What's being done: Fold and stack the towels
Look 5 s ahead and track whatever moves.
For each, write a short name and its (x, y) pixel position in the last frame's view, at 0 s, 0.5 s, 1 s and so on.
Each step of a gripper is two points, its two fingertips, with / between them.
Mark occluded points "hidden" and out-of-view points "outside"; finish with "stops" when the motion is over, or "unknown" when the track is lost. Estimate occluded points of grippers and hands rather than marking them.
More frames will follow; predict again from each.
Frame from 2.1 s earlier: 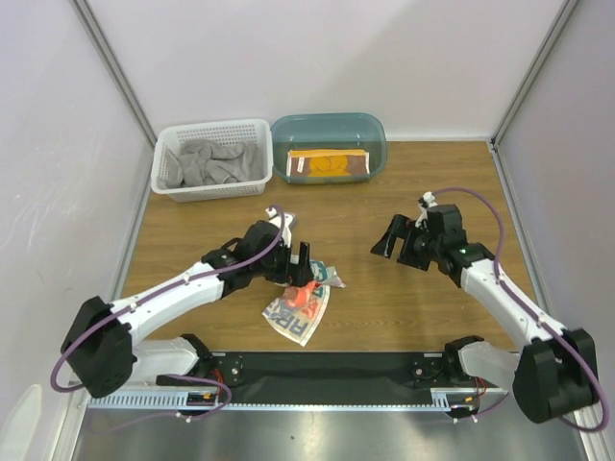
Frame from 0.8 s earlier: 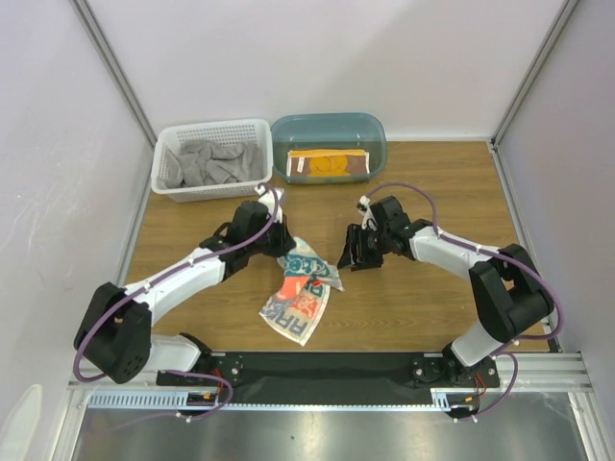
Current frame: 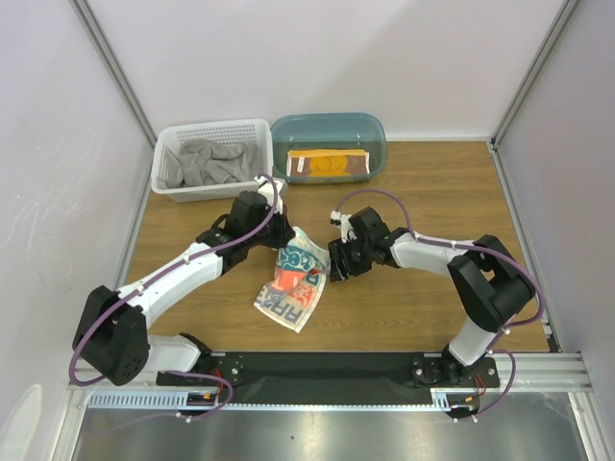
striped rabbit towel: (294, 281) (293, 280) (293, 220) (285, 217) (357, 275) (399, 269) (399, 269) (399, 269) (400, 268) (386, 256) (359, 239)
robot's left gripper: (293, 233)/(293, 233) (288, 237)/(288, 237) (264, 190)/(264, 190) (262, 187)/(262, 187) (339, 252)/(342, 254) (303, 265)/(330, 272) (319, 246)/(338, 246) (330, 260)/(348, 256) (340, 260)/(346, 257) (321, 232)/(321, 232) (264, 206)/(264, 206)
robot's right gripper: (331, 279)/(344, 273) (338, 259)/(338, 259) (363, 179)/(363, 179) (378, 181)/(378, 181) (437, 233)/(437, 233) (461, 227)/(461, 227) (459, 227)/(459, 227) (459, 224)/(459, 224) (457, 224)/(457, 224) (457, 221)/(457, 221) (475, 180)/(475, 180)

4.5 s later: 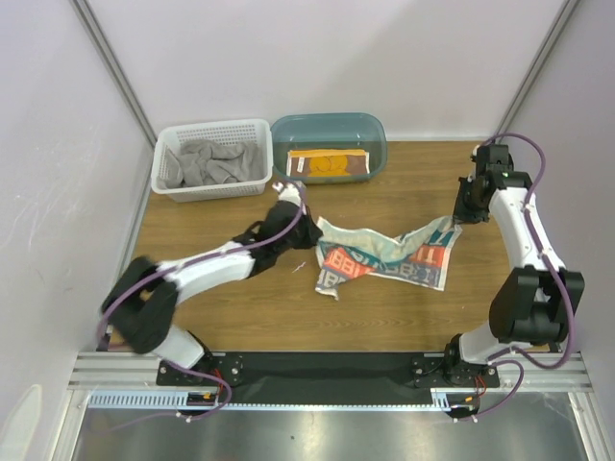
striped rabbit towel: (386, 256) (359, 239) (343, 261) (341, 277) (337, 263) (328, 253) (327, 253) (330, 251) (338, 249) stops
robot's left gripper: (321, 232)/(321, 232) (264, 206)/(264, 206) (243, 249)/(243, 249) (250, 251)/(250, 251) (252, 232)/(252, 232) (244, 222)/(245, 222) (223, 222)/(250, 217) (232, 263)/(253, 255) (234, 296)/(250, 284) (241, 291)/(252, 280) (248, 290)/(254, 281)
robot's right gripper: (457, 221)/(457, 221) (475, 180)/(475, 180) (463, 228)/(463, 228) (437, 235)/(437, 235) (419, 213)/(421, 213) (406, 204)/(423, 209) (384, 207)/(395, 210) (389, 220)/(392, 222) (405, 225)/(408, 226) (427, 234)/(433, 238) (433, 261)/(441, 269)

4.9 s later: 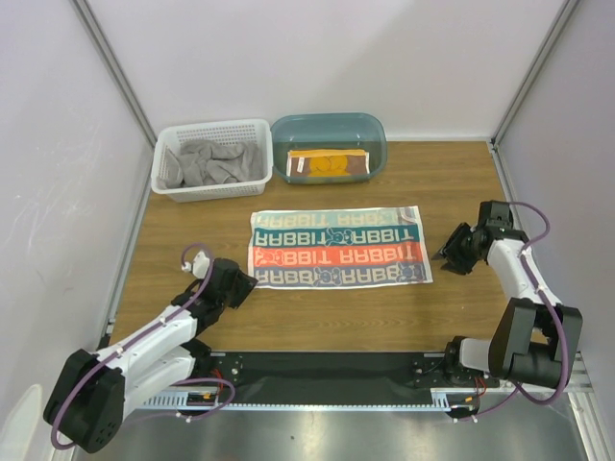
striped rabbit towel: (339, 249) (339, 249) (338, 249) (337, 249) (336, 249) (335, 249) (333, 250) (325, 254) (327, 253) (332, 253) (332, 256)
robot's left gripper: (247, 290)/(255, 280) (247, 288)/(250, 283) (250, 283)/(250, 283) (248, 284)/(248, 284) (246, 285)/(246, 285) (241, 283)/(241, 283) (237, 277)/(237, 277) (233, 266)/(233, 266) (255, 251)/(255, 251) (253, 253)/(253, 253) (257, 281)/(257, 281)
robot's right gripper: (434, 258)/(442, 266) (427, 274)/(438, 286) (425, 281)/(436, 293) (428, 276)/(433, 283) (430, 276)/(430, 276) (434, 270)/(434, 270) (434, 275)/(434, 275) (415, 284)/(415, 284) (411, 261)/(411, 261) (414, 268)/(429, 277) (350, 195)/(371, 200)

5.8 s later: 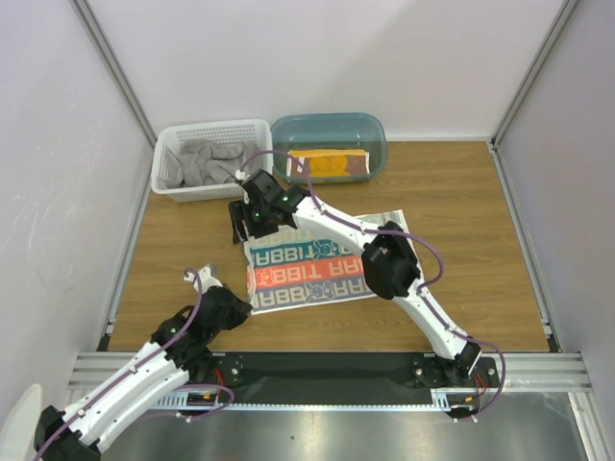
striped rabbit towel: (332, 262) (332, 262) (332, 262) (332, 262) (310, 261) (288, 265) (278, 267) (285, 265) (291, 265) stops
robot's left gripper: (249, 306)/(249, 306) (249, 305)/(249, 305) (249, 306)/(249, 306) (249, 307)/(249, 307) (228, 271)/(228, 271) (184, 260)/(184, 260) (232, 253)/(232, 253) (272, 272)/(272, 272) (288, 283)/(288, 283) (299, 281)/(299, 281) (312, 291)/(312, 291)
robot's right gripper: (236, 242)/(256, 236) (235, 237)/(253, 232) (231, 232)/(247, 227) (241, 229)/(241, 229) (234, 218)/(234, 218) (202, 190)/(202, 190) (257, 184)/(257, 184) (291, 198)/(291, 198) (307, 205)/(307, 205) (318, 206)/(318, 206) (327, 214)/(327, 214)

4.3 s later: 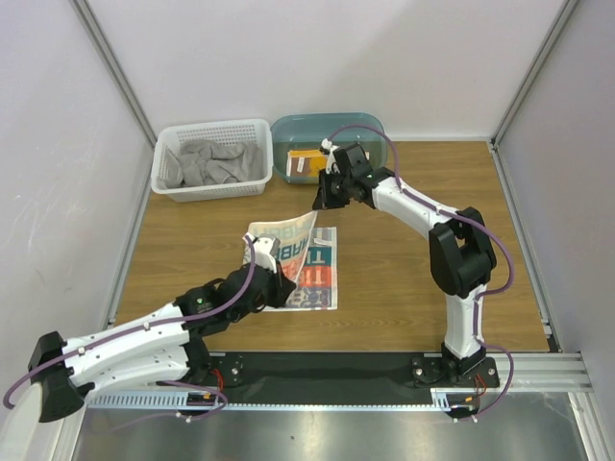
robot's left gripper: (294, 284)/(294, 284) (308, 288)/(308, 288) (321, 295)/(321, 295) (328, 303)/(328, 303) (329, 304)/(336, 309) (315, 278)/(332, 286) (258, 287)/(279, 281) (252, 300)/(267, 292) (251, 304)/(264, 295) (259, 249)/(275, 242) (260, 241)/(273, 235)
robot's right gripper: (316, 207)/(316, 207) (324, 210)/(324, 210) (332, 222)/(332, 222) (339, 232)/(339, 232) (340, 232)/(341, 232) (335, 225)/(352, 223) (342, 240)/(346, 240) (335, 254)/(338, 254) (338, 257)/(339, 257) (336, 246)/(338, 246) (343, 241)/(345, 241)

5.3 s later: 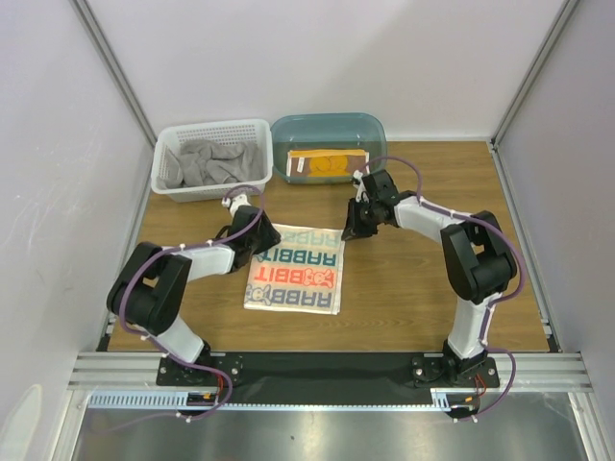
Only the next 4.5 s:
robot's left gripper: (266, 240)/(278, 234) (263, 229)/(279, 224) (244, 267)/(262, 259) (241, 295)/(255, 286) (243, 293)/(251, 288) (242, 299)/(250, 292) (241, 302)/(248, 297) (244, 301)/(244, 301) stops
robot's right gripper: (343, 238)/(345, 238) (342, 230)/(346, 230) (324, 222)/(330, 222) (282, 230)/(290, 229) (260, 226)/(269, 224) (261, 229)/(273, 227) (258, 228)/(270, 226) (263, 227)/(265, 226) (253, 226)/(266, 224) (243, 219)/(256, 218)

